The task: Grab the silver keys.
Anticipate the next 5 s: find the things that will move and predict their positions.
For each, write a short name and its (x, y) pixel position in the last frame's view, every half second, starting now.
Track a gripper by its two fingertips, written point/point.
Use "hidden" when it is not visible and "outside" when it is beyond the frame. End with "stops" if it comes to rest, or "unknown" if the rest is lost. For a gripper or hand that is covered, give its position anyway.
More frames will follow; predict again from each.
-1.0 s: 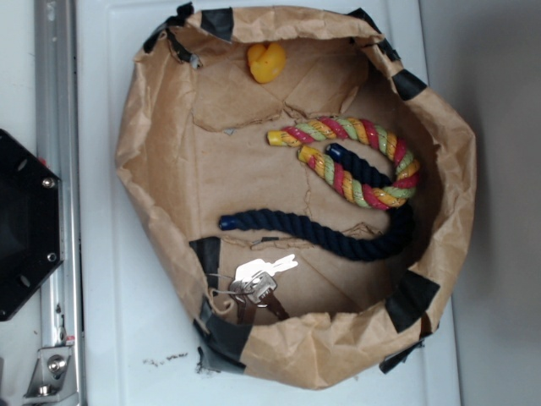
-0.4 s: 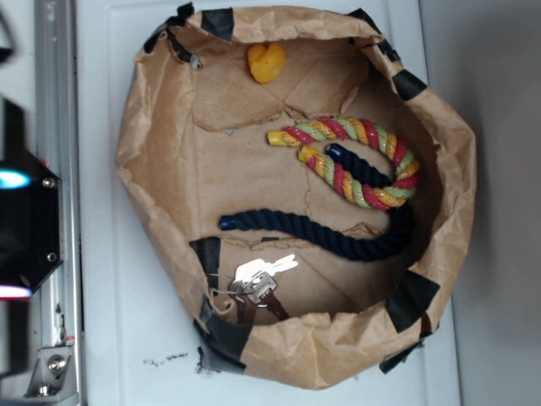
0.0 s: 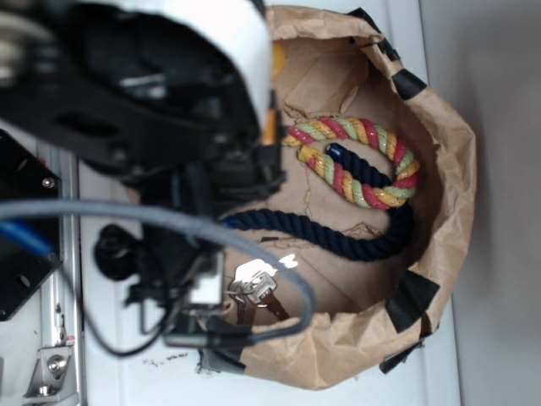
black robot gripper: (161, 241)/(220, 233) (206, 204)/(259, 193) (204, 207)/(252, 192) (152, 235)/(197, 219) (112, 239)/(156, 224) (112, 239)/(156, 224) (165, 247)/(211, 233) (193, 255)/(241, 239) (221, 262)/(270, 245) (231, 278)/(281, 265) (232, 294)/(283, 283)

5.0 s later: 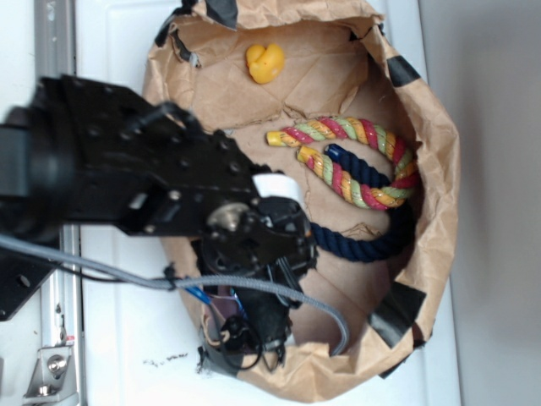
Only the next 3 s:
silver keys: hidden (256, 286) (256, 286) (257, 267) (258, 237) (259, 203) (281, 182)
black robot gripper: (232, 294)/(283, 283) (228, 290)/(277, 283) (224, 283)/(266, 281) (236, 265)/(254, 261) (234, 236)/(253, 229) (242, 185)/(260, 176) (275, 172)/(292, 162)

